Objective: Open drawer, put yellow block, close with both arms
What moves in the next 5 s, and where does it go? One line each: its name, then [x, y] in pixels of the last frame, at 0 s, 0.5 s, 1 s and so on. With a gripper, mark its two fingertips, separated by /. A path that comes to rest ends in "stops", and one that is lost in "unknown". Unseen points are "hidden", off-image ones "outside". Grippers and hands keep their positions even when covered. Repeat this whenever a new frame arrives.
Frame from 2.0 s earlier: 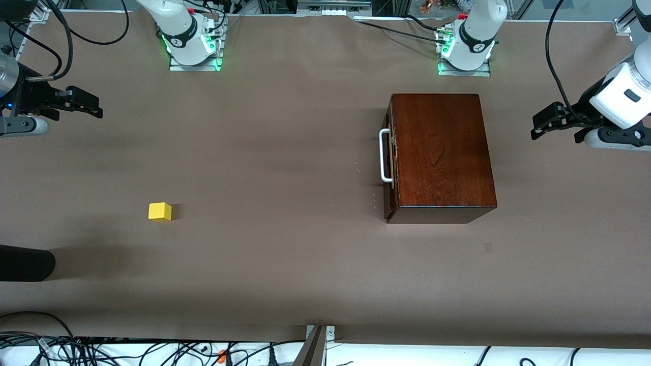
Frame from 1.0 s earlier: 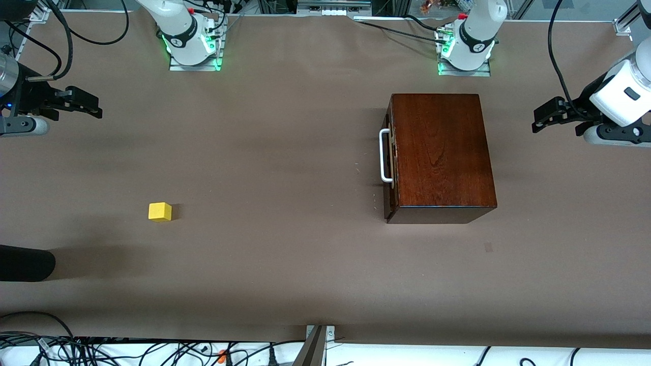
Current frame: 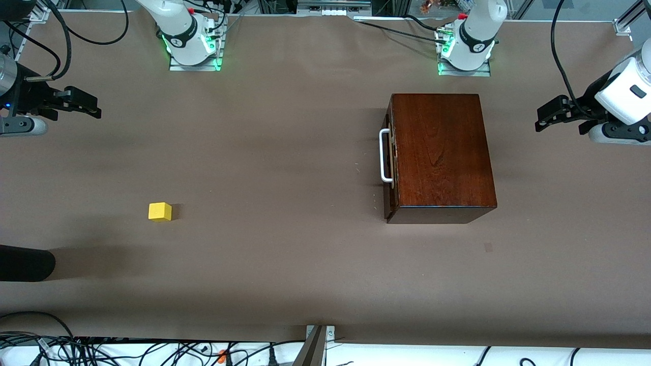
wooden drawer with white handle: [434, 158] [434, 158] [434, 158] [434, 158] [434, 158] [434, 158] [434, 158] [434, 158] [430, 158] [417, 158] [404, 158]
robot's left gripper: [538, 127]/[579, 130] [538, 127]/[579, 130] [506, 119]/[547, 122] [408, 99]/[447, 100] [348, 114]/[382, 112] [350, 142]/[380, 140] [357, 152]/[386, 151] [358, 156]/[386, 155] [353, 157]/[381, 156] [336, 156]/[363, 155] [325, 157]/[352, 156]

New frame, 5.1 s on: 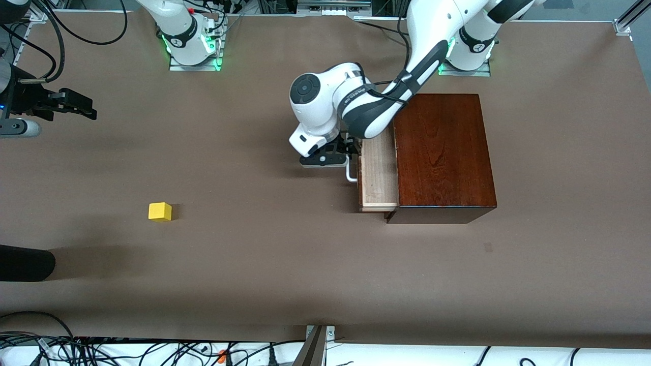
yellow block: [160, 211] [160, 211] [160, 211] [160, 211] [160, 211] [160, 211] [160, 211] [159, 211] [171, 203] [234, 175] [313, 135]
wooden drawer with white handle: [402, 158] [392, 158] [386, 158] stops
robot's left gripper: [321, 157]/[349, 156] [313, 157]/[341, 156] [302, 157]/[330, 157] [328, 148]/[362, 145] [412, 153]/[451, 148] [487, 144]/[528, 144] [538, 134]/[579, 139] [534, 136]/[575, 141] stops
robot's right gripper: [54, 117]/[93, 116] [55, 117]/[94, 116] [61, 125]/[99, 124] [61, 151]/[99, 150] [96, 190]/[129, 189] [127, 206]/[155, 206] [142, 211]/[168, 210] [152, 211]/[167, 210] [158, 200]/[174, 201] [226, 167]/[241, 177] [310, 125]/[321, 140]

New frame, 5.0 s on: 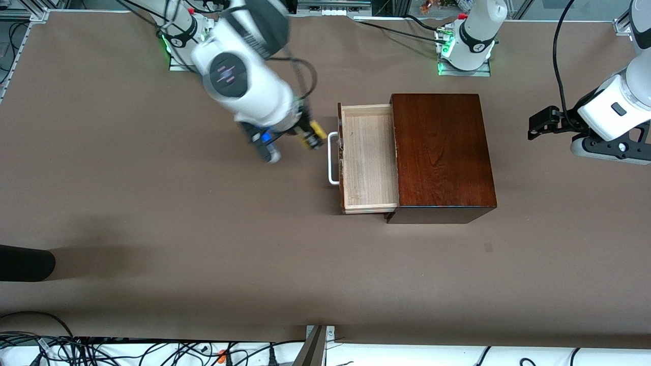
yellow block: [313, 135] [361, 132] [360, 142] stops
robot's left gripper: [531, 135]/[572, 141] [531, 135]/[572, 141] [531, 135]/[572, 141] [531, 136]/[572, 141] [533, 137]/[574, 143] [524, 136]/[566, 144] [471, 132]/[510, 145] [392, 132]/[423, 153] [347, 133]/[361, 163] [333, 138]/[333, 168] [327, 138]/[325, 166]
robot's right gripper: [311, 125]/[322, 140] [363, 124]/[368, 140] [362, 134]/[366, 149] [360, 133]/[365, 155] [351, 126]/[358, 155] [283, 149]/[300, 177] [198, 174]/[225, 192] [106, 165]/[140, 168] [46, 132]/[86, 132] [33, 125]/[74, 127] [36, 125]/[76, 126]

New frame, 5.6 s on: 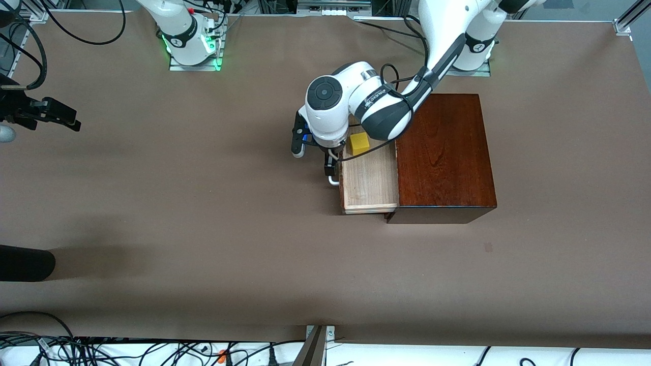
yellow block: [359, 143] [367, 143] [375, 143] [384, 143] hidden hidden hidden hidden hidden hidden hidden
wooden drawer with white handle: [384, 158] [392, 158] [401, 158] [411, 158] [431, 158] stops
robot's left gripper: [335, 143]/[333, 170] [340, 142]/[339, 170] [353, 142]/[353, 170] [364, 142]/[365, 170] [382, 145]/[384, 173] [385, 146]/[390, 174] [356, 134]/[373, 155] [374, 121]/[405, 139] [453, 137]/[496, 148] [503, 129]/[546, 134] [522, 123]/[564, 127]

